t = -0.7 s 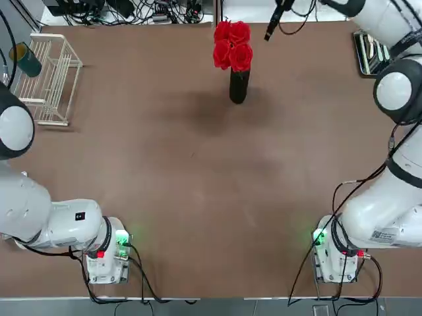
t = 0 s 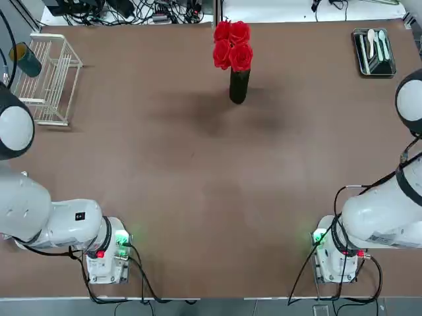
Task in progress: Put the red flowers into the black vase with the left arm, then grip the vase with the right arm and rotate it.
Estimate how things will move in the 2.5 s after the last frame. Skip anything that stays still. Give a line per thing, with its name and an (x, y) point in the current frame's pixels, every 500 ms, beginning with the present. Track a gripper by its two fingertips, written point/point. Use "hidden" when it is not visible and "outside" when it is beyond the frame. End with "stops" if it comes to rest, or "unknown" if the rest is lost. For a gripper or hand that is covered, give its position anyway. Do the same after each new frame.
right gripper: (313, 11)/(316, 9) (360, 8)/(363, 5) outside outside outside outside

